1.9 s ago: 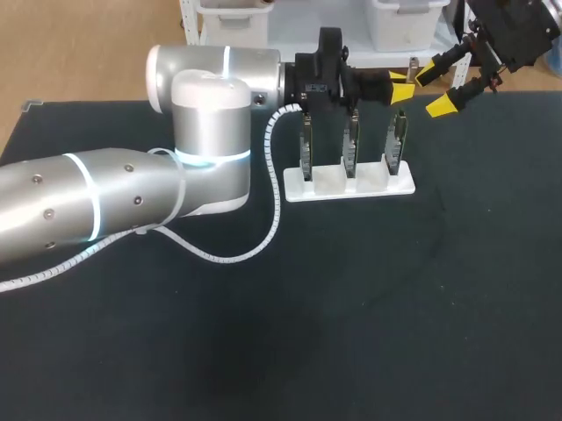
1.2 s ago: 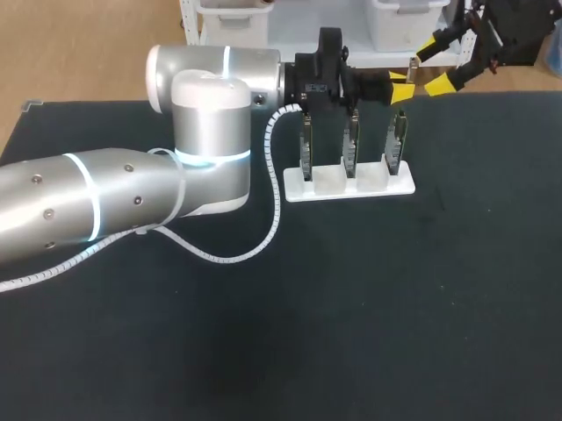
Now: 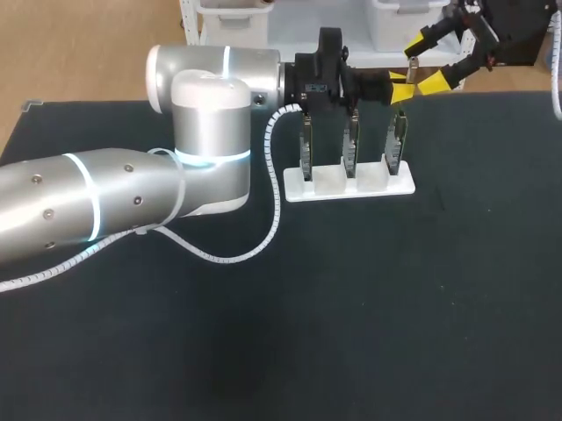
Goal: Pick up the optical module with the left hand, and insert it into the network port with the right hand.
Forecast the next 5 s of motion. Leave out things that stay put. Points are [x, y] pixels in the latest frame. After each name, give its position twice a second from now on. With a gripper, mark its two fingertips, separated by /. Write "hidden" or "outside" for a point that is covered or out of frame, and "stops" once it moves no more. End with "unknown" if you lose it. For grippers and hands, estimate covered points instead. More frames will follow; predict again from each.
robot's left gripper: [410, 85]/[411, 90] [410, 85]/[411, 90] [410, 85]/[411, 90] [410, 86]/[411, 90] [410, 86]/[411, 90] [410, 86]/[411, 91] [406, 75]/[415, 102] [405, 67]/[415, 97] [397, 60]/[410, 90] [386, 73]/[400, 99] [380, 85]/[397, 110]
robot's right gripper: [420, 88]/[405, 56] [415, 87]/[401, 55] [415, 86]/[402, 54] [416, 86]/[402, 54] [411, 72]/[407, 63] stops

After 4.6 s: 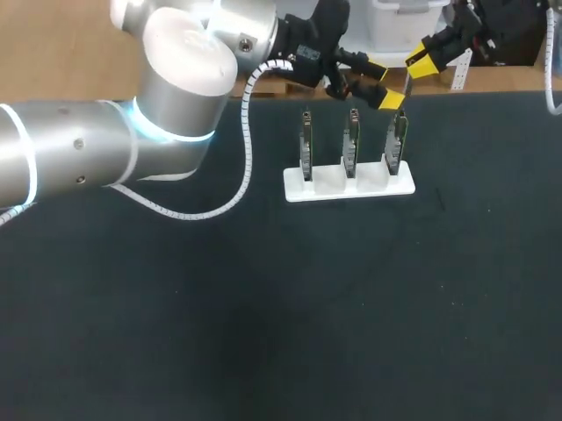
robot's left gripper: [383, 75]/[398, 101] [380, 87]/[398, 112] [390, 82]/[408, 108] [387, 81]/[404, 106] [386, 85]/[403, 111] [388, 86]/[403, 113] [389, 87]/[404, 114] [391, 87]/[405, 114] [392, 87]/[407, 115] [394, 91]/[408, 118] [394, 93]/[408, 120]

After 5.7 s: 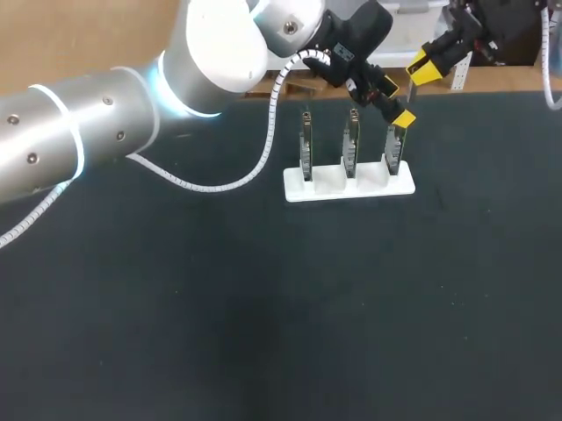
small silver optical module: [412, 87] [408, 89] [404, 92] [404, 93] [404, 95] [404, 94] [404, 94] [404, 94] [404, 95] [404, 96] [403, 100]
robot's right gripper: [412, 79]/[409, 74] [406, 82]/[403, 78] [404, 85]/[401, 81] [403, 88]/[400, 84] [404, 90]/[401, 86] [402, 90]/[399, 86] [403, 90]/[400, 86] [405, 91]/[402, 87] [404, 89]/[401, 85] [405, 91]/[402, 86] [403, 95]/[400, 90]

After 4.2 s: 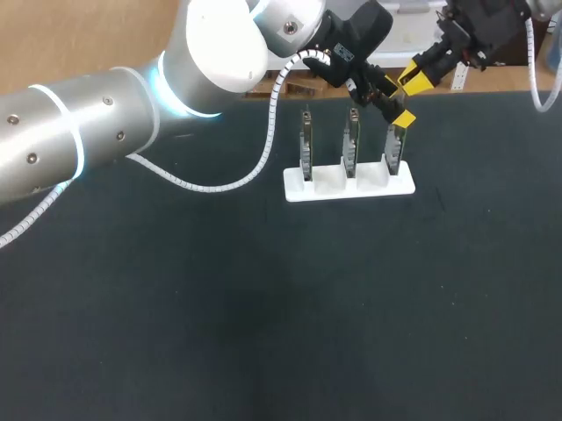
small silver optical module: [404, 95] [403, 98] [403, 101] [402, 105] [401, 110] [401, 113] stops
robot's right gripper: [405, 90]/[402, 85] [403, 92]/[400, 87] [403, 96]/[400, 91] [403, 99]/[400, 95] [402, 103]/[399, 99] [403, 106]/[399, 100] [411, 107]/[396, 82] [424, 103]/[410, 78] [423, 91]/[421, 87] [417, 89]/[417, 88] [407, 88]/[407, 88]

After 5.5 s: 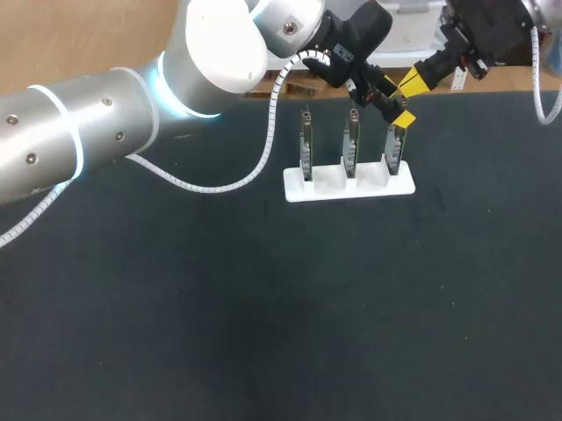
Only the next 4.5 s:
robot's left gripper: [393, 93]/[408, 121] [393, 93]/[408, 121] [393, 93]/[408, 121] [393, 93]/[408, 121] [393, 93]/[408, 121] [393, 93]/[408, 121] [393, 93]/[408, 121] [393, 93]/[408, 121] [394, 92]/[408, 120] [390, 78]/[405, 108]
robot's right gripper: [402, 91]/[402, 91] [399, 95]/[399, 95] [398, 100]/[398, 99] [398, 102]/[398, 102] [399, 104]/[399, 103] [398, 105]/[398, 105] [398, 100]/[398, 100] [405, 88]/[405, 88] [419, 79]/[418, 79] [427, 70]/[427, 70]

